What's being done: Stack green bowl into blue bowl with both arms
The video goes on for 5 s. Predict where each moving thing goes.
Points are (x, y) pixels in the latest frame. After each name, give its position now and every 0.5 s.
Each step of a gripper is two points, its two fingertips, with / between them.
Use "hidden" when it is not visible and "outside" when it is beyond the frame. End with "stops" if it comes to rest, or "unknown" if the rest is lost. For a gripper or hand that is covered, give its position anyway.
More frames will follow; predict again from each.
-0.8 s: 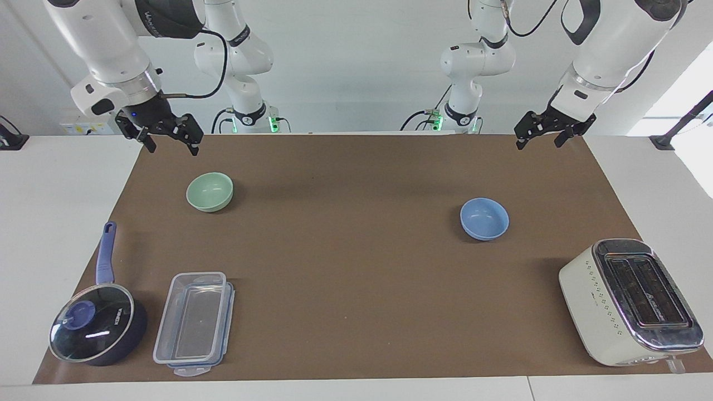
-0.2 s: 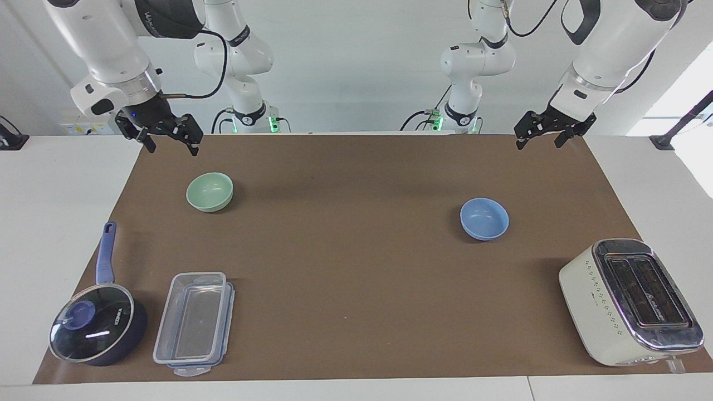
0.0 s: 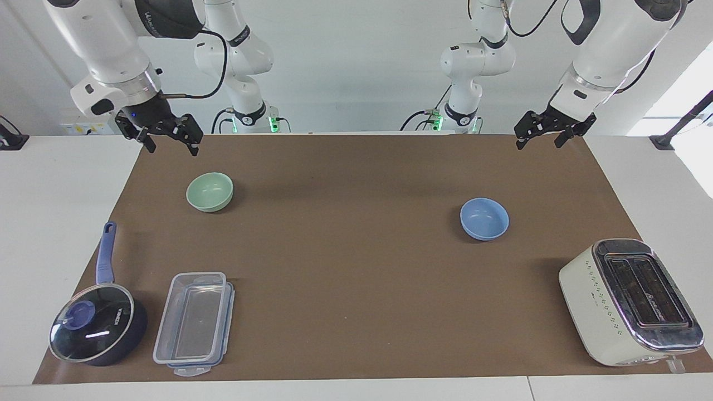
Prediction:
green bowl: (209, 192) (209, 192) (209, 192) (209, 192) (209, 192) (209, 192) (210, 192) (214, 186) (238, 179) (305, 175) (338, 182)
blue bowl: (485, 218) (485, 218) (485, 218) (484, 217) (480, 214) (411, 205) (369, 193) (361, 195) stops
robot's left gripper: (522, 146)/(557, 145) (514, 174)/(548, 173) (492, 212)/(520, 213) (495, 216)/(510, 217) (498, 216)/(500, 216) (426, 206)/(428, 206) (387, 191)/(389, 191) (372, 195)/(377, 194) (390, 192)/(417, 188) (503, 181)/(534, 180) (522, 144)/(557, 145)
robot's right gripper: (155, 150)/(194, 153) (152, 150)/(191, 154) (157, 152)/(196, 155) (156, 166)/(190, 169) (165, 182)/(195, 184) (176, 192)/(203, 194) (188, 195)/(197, 195) (185, 189)/(187, 189) (221, 183)/(223, 183) (295, 182)/(296, 181) (340, 190)/(341, 190)

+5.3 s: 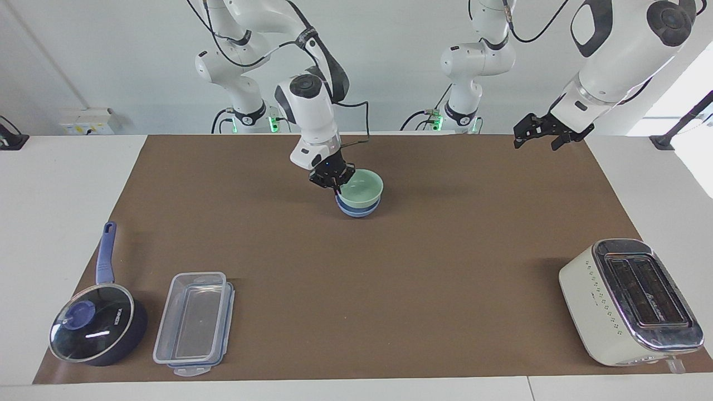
robot's left gripper: (519, 145)/(554, 147) (528, 148)/(564, 148) (531, 151)/(567, 151) stops
robot's right gripper: (337, 194)/(339, 193) (334, 195)/(336, 194) (334, 194)/(335, 194) (333, 194)/(338, 193) (303, 185)/(331, 182) (235, 181)/(267, 181) (181, 181)/(216, 184) (159, 166)/(198, 171) (138, 158)/(178, 163) (137, 158)/(176, 163) (146, 158)/(184, 163)

